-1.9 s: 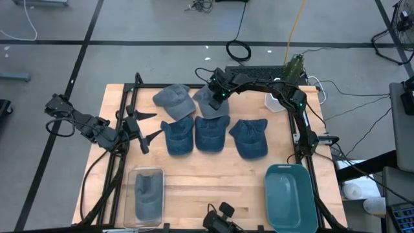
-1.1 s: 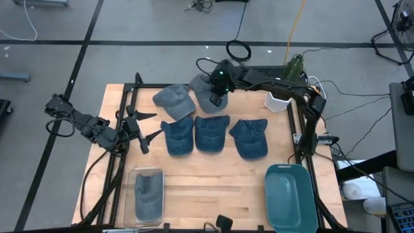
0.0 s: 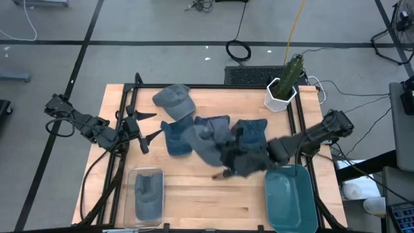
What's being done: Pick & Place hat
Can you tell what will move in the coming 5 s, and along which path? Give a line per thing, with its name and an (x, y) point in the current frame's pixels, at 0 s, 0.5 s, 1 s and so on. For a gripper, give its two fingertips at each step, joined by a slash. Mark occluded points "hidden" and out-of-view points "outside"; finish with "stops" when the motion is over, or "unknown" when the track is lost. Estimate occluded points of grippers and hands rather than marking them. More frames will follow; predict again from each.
grey baseball cap: (207, 141) (204, 156) (201, 161) (200, 160) (200, 158) (201, 156) (201, 155) (202, 154) (209, 141) (208, 140) (205, 145)
robot's left gripper: (158, 114)/(164, 129) (158, 112)/(164, 127) (163, 118)/(168, 132) (172, 122)/(178, 135) (181, 121)/(182, 134) (187, 133)/(187, 146) (194, 138)/(193, 149) (198, 137)/(198, 148) (200, 134)/(202, 145) (197, 132)/(200, 141) (196, 129)/(199, 139)
robot's right gripper: (214, 143)/(214, 143) (212, 158)/(212, 158) (209, 163)/(209, 163) (208, 160)/(208, 160) (208, 157)/(208, 157) (208, 157)/(208, 157) (208, 157)/(208, 157) (208, 156)/(208, 156) (212, 144)/(212, 144) (211, 143)/(211, 143) (208, 147)/(208, 147)

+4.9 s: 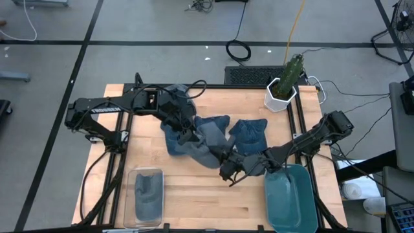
robot's left gripper: (196, 129)/(199, 140) (194, 131)/(197, 142) (195, 133)/(198, 144) (195, 133)/(197, 144) (196, 131)/(198, 142) (195, 139)/(196, 150) (199, 143)/(198, 152) (197, 142)/(198, 149) (198, 136)/(199, 145) (198, 141)/(198, 146) (197, 146)/(197, 151)

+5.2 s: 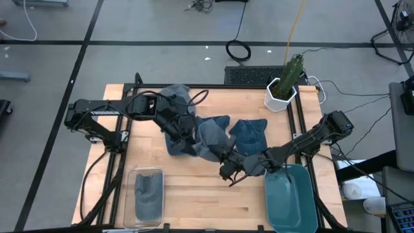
grey baseball cap: (207, 141) (206, 140) (207, 142) (207, 143) (206, 142) (203, 143) (192, 149) (180, 154) (164, 166) (151, 185) (148, 196)
robot's left gripper: (197, 146)/(196, 154) (195, 143)/(195, 152) (193, 133)/(194, 142) (193, 140)/(194, 150) (200, 137)/(200, 144) (196, 139)/(196, 140) (188, 129)/(188, 130) (175, 144)/(175, 145) (160, 158)/(160, 159) (143, 181)/(143, 182) (143, 201)/(143, 202)
robot's right gripper: (208, 146)/(208, 146) (208, 143)/(208, 143) (208, 143)/(208, 143) (208, 145)/(208, 145) (208, 144)/(208, 144) (208, 144)/(208, 143) (210, 144)/(214, 133) (230, 144)/(233, 129) (258, 127)/(264, 112) (261, 126)/(266, 111) (261, 126)/(267, 110)

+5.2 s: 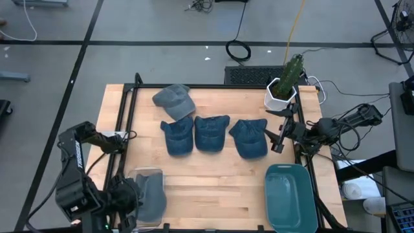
robot's left gripper: (142, 202)/(142, 203) (135, 206)/(135, 207) (138, 205)/(138, 206) (126, 211)/(126, 212) (128, 210)/(128, 212) (130, 206)/(130, 207) (132, 202)/(133, 203) (137, 196)/(138, 197) (135, 190)/(136, 191) (143, 186)/(146, 190) (148, 180)/(152, 187)

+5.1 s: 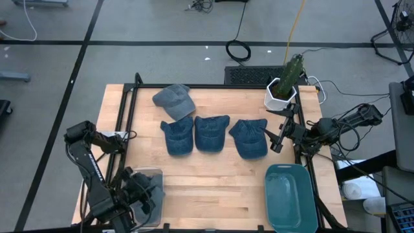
robot's left gripper: (151, 177)/(155, 184) (166, 197)/(167, 200) (158, 201)/(158, 201) (160, 199)/(160, 199) (162, 196)/(162, 197) (159, 191)/(159, 191) (153, 196)/(153, 196) (149, 203)/(149, 203) (152, 201)/(152, 201) (153, 201)/(153, 201) (156, 201)/(156, 202)

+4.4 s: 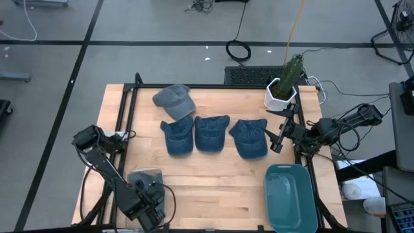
robot's left gripper: (153, 202)/(153, 202) (156, 201)/(156, 202) (155, 203)/(155, 205) (161, 194)/(161, 195) (164, 176)/(165, 178) (160, 137)/(161, 138) (171, 129)/(171, 130) (174, 106)/(174, 107) (174, 102)/(175, 103) stops

